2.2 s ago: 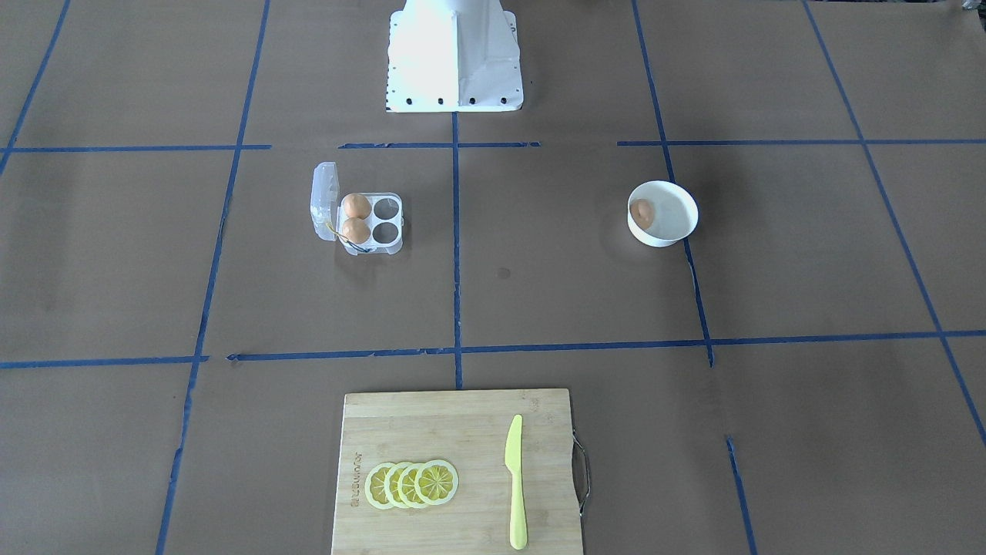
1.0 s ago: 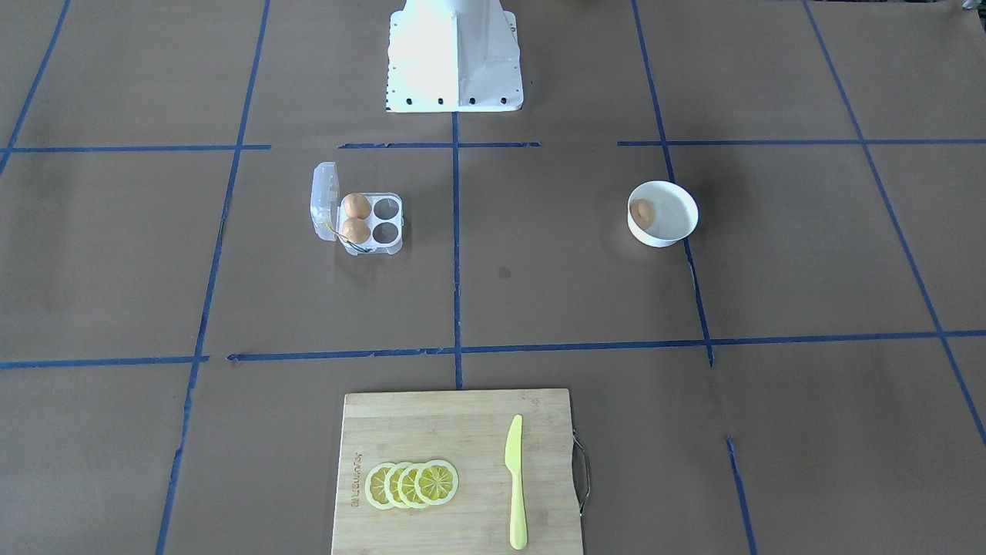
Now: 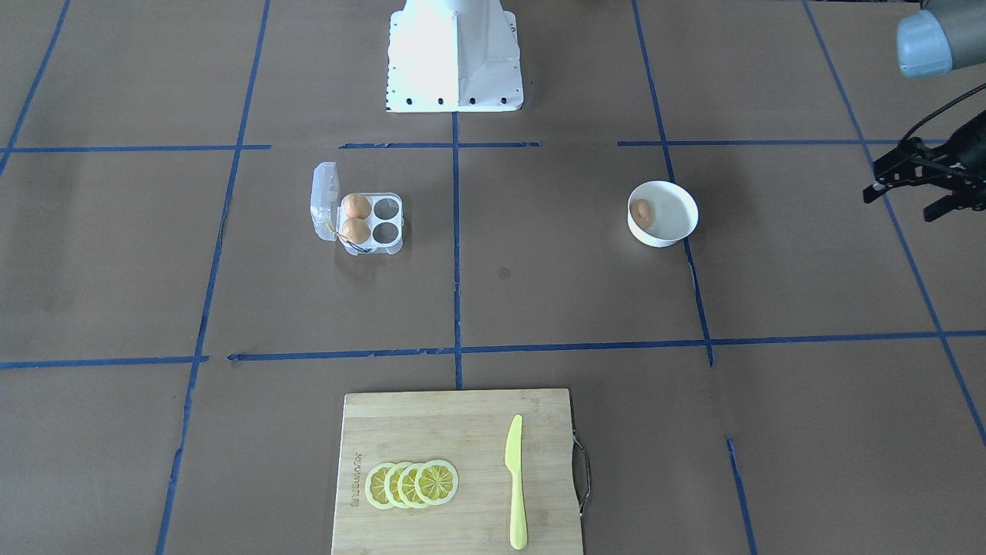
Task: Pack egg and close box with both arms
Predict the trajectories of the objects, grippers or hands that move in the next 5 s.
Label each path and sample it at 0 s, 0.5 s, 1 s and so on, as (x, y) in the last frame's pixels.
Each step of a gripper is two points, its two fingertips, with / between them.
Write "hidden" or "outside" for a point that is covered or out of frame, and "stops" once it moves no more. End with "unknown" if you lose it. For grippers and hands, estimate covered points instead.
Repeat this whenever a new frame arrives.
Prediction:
robot's left gripper: (915, 219)/(859, 201) (765, 202)/(722, 190) (689, 203)/(653, 191) (671, 208)/(641, 199) (666, 216)/(636, 206) (661, 217)/(631, 208) (658, 218)/(629, 210) (655, 219)/(627, 211) (651, 221)/(625, 214) stops

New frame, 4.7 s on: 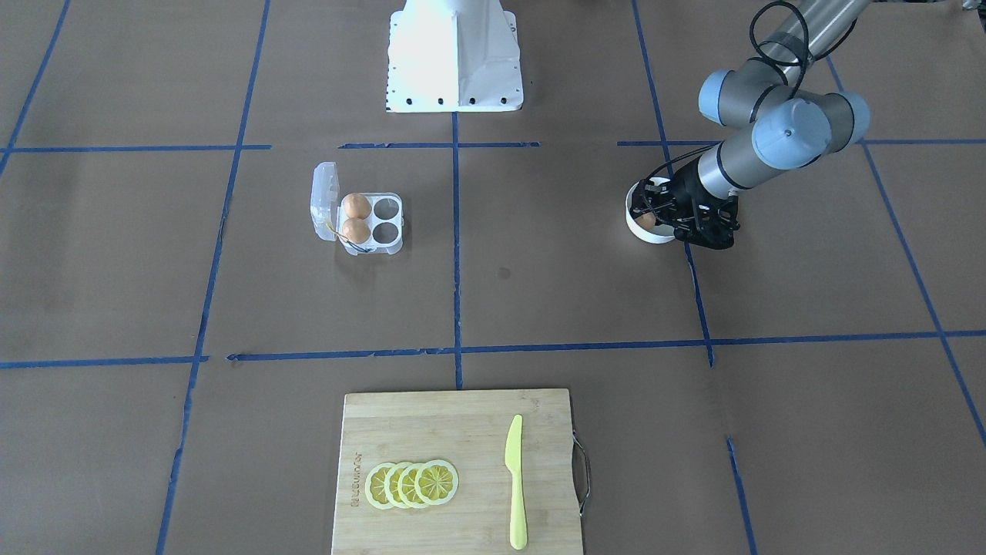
brown egg: (647, 219) (649, 210) (650, 201) (632, 195) (549, 196) (466, 198) (397, 199) (385, 200) (377, 201) (382, 204) (385, 207)
robot's left gripper: (649, 224)/(625, 217) (649, 223)/(628, 217) (656, 215)/(635, 208) (645, 201)/(624, 194) (556, 209)/(532, 201) (459, 203)/(434, 194) (401, 204)/(375, 195) (383, 206)/(357, 196) (380, 203)/(354, 193) (383, 205)/(354, 194) (395, 210)/(346, 190)

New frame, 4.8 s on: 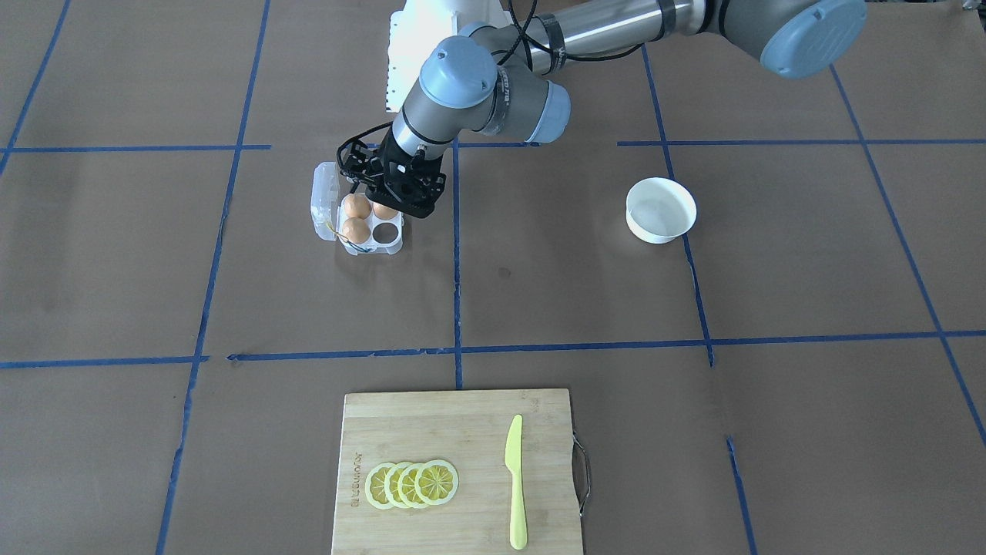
robot's left gripper: (392, 209)/(348, 192) (404, 212)/(355, 192) (479, 221)/(432, 199) (540, 239)/(492, 215) (555, 246)/(506, 222) (584, 252)/(535, 227) (671, 260)/(623, 234) (841, 270)/(783, 241) outside/(976, 237) outside outside
robot's right gripper: outside outside (83, 228)/(31, 238) (234, 210)/(188, 217) (361, 203)/(314, 206) (392, 188)/(342, 189) (301, 192)/(250, 189) (120, 205)/(63, 205) outside outside outside

